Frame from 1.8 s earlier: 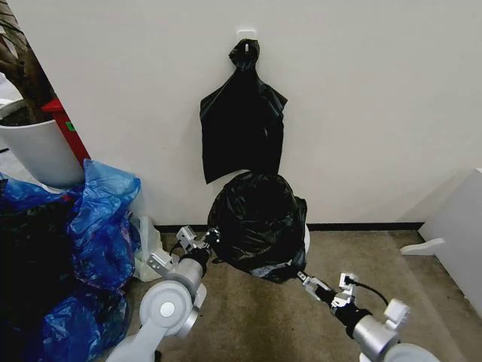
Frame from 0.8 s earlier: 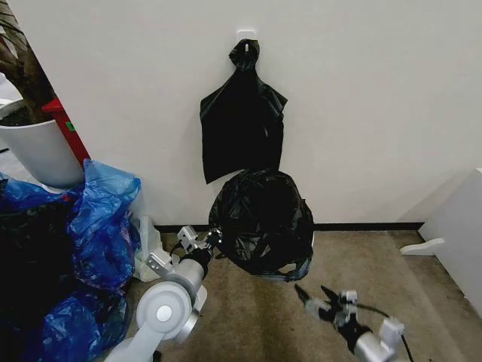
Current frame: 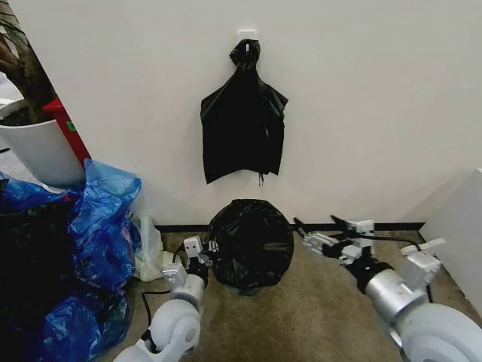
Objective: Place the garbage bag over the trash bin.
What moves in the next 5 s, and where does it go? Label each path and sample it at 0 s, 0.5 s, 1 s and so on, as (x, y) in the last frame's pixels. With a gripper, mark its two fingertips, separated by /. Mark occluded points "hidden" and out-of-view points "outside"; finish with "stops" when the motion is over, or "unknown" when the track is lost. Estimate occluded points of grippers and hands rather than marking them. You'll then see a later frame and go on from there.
black garbage bag: (251, 246) (258, 247) (268, 250) (282, 256) (289, 260) (295, 268) (298, 271) (288, 256) (290, 256) (292, 257) (294, 259)
white trash bin: (252, 244) (259, 247) (268, 251) (282, 257) (288, 262) (294, 268) (297, 271) (288, 258) (289, 258) (291, 260) (294, 261)
robot's left gripper: (213, 232)/(214, 231) (225, 231)/(226, 231) (228, 229)/(229, 229) (243, 233)/(244, 233) (249, 233)/(250, 233) (256, 238)/(257, 239) (257, 237)/(259, 238) (249, 228)/(250, 228) (253, 225)/(254, 225) (250, 226)/(251, 226) (253, 227)/(255, 228)
robot's right gripper: (326, 215)/(297, 219) (279, 241)/(266, 240) (262, 242)/(262, 242) (280, 244)/(280, 244) (275, 246)/(275, 246) (280, 243)/(280, 243) (281, 242)/(281, 242) (268, 249)/(268, 249) (271, 252)/(271, 252) (277, 243)/(277, 243) (285, 237)/(285, 237)

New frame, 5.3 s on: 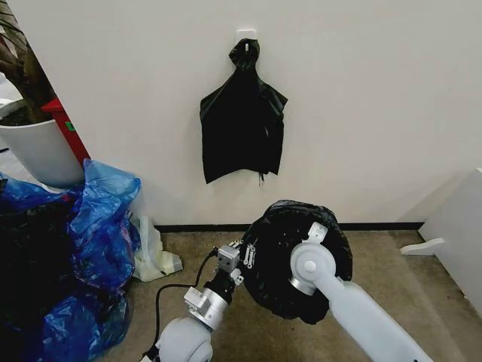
black garbage bag: (296, 260) (293, 264) (296, 262) (287, 255) (283, 253) (280, 251) (277, 250) (265, 252) (259, 258) (262, 269) (272, 279)
white trash bin: (295, 262) (292, 265) (295, 264) (286, 258) (282, 255) (279, 253) (276, 250) (265, 251) (259, 255) (262, 264) (272, 275)
robot's left gripper: (256, 228)/(258, 229) (252, 229)/(253, 230) (259, 236)/(260, 237) (247, 226)/(248, 227) (246, 223)/(248, 223) (243, 223)/(244, 223) (239, 223)/(240, 224) (225, 232)/(226, 232) (215, 238)/(216, 238) (221, 250)/(222, 250) (236, 258)/(236, 258)
robot's right gripper: (287, 237)/(287, 237) (269, 240)/(269, 240) (265, 233)/(265, 233) (262, 240)/(262, 240) (263, 249)/(263, 249) (270, 248)/(270, 248) (266, 237)/(266, 237) (276, 228)/(276, 228) (300, 212)/(289, 211) (348, 215)/(320, 217) (355, 233)/(323, 234)

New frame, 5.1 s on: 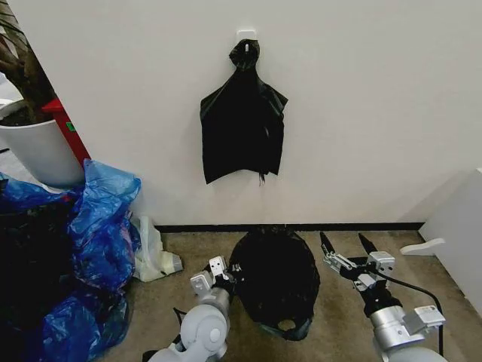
black garbage bag: (275, 281) (273, 280) (280, 272) (281, 268) stops
robot's left gripper: (237, 261)/(238, 260) (239, 268)/(240, 268) (238, 259)/(251, 256) (225, 257)/(250, 251) (223, 262)/(247, 255) (233, 257)/(255, 251) (235, 260)/(256, 253) (236, 260)/(257, 252) (238, 256)/(259, 248) (235, 244)/(257, 236) (224, 243)/(246, 233)
robot's right gripper: (355, 232)/(324, 233) (352, 230)/(320, 231) (346, 232)/(314, 233) (341, 231)/(308, 232) (332, 240)/(301, 240) (330, 243)/(299, 243) (310, 268)/(281, 266) (306, 268)/(277, 272) (305, 277)/(277, 284) (306, 269)/(276, 274) (311, 259)/(279, 262)

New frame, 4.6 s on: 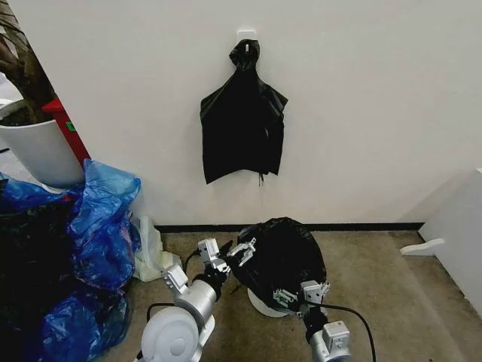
robot's left gripper: (234, 243)/(256, 235) (221, 239)/(243, 230) (210, 232)/(234, 226) (196, 232)/(220, 230) (209, 234)/(231, 227) (220, 234)/(240, 227) (223, 238)/(242, 230) (219, 255)/(238, 248) (214, 271)/(233, 265) (213, 249)/(232, 244) (222, 254)/(241, 248)
robot's right gripper: (306, 268)/(276, 273) (317, 248)/(284, 250) (315, 220)/(289, 216) (323, 213)/(296, 211) (326, 221)/(297, 218) (324, 231)/(296, 228) (325, 233)/(296, 229) (325, 233)/(296, 230) (326, 237)/(297, 233) (325, 238)/(296, 234) (324, 242)/(295, 238)

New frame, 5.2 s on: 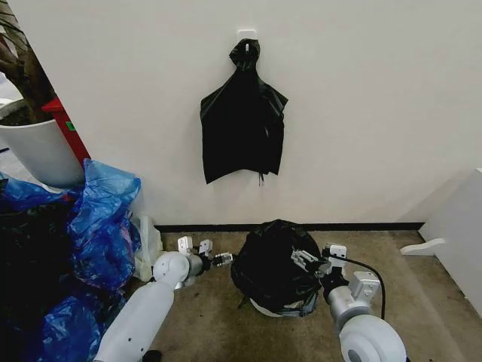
robot's left gripper: (217, 263)/(236, 257) (217, 256)/(235, 250) (228, 253)/(245, 246) (225, 270)/(242, 263) (220, 272)/(237, 265) (218, 267)/(235, 260) (200, 232)/(217, 230) (204, 224)/(221, 221) (208, 221)/(227, 219) (213, 221)/(232, 219) (206, 222)/(225, 220)
robot's right gripper: (323, 243)/(294, 239) (322, 243)/(293, 239) (323, 248)/(293, 244) (320, 248)/(291, 245) (319, 249)/(290, 245) (321, 254)/(294, 247) (337, 303)/(322, 292) (332, 320)/(315, 305) (339, 325)/(318, 312) (342, 321)/(319, 311) (348, 307)/(321, 300)

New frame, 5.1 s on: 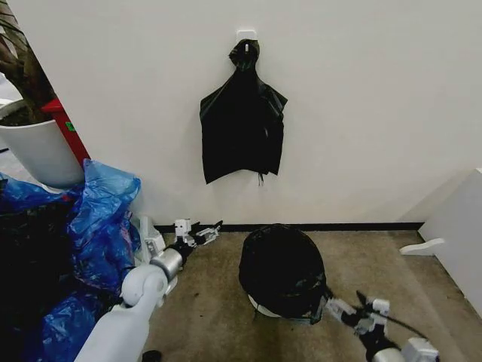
robot's left gripper: (202, 223)/(223, 221) (161, 210)/(192, 211) (148, 235)/(186, 237) (147, 222)/(182, 223) (149, 223)/(183, 225) (150, 217)/(185, 219) (151, 217)/(186, 220) (150, 213)/(185, 215) (144, 215)/(179, 216) (124, 237)/(160, 239) (110, 268)/(150, 266)
robot's right gripper: (351, 299)/(323, 292) (369, 239)/(335, 241) (357, 258)/(324, 259) (319, 253)/(291, 252) (299, 260)/(276, 246) (298, 275)/(277, 254) (287, 264)/(266, 246) (285, 276)/(263, 259) (287, 237)/(262, 226) (330, 222)/(300, 229) (385, 265)/(347, 266)

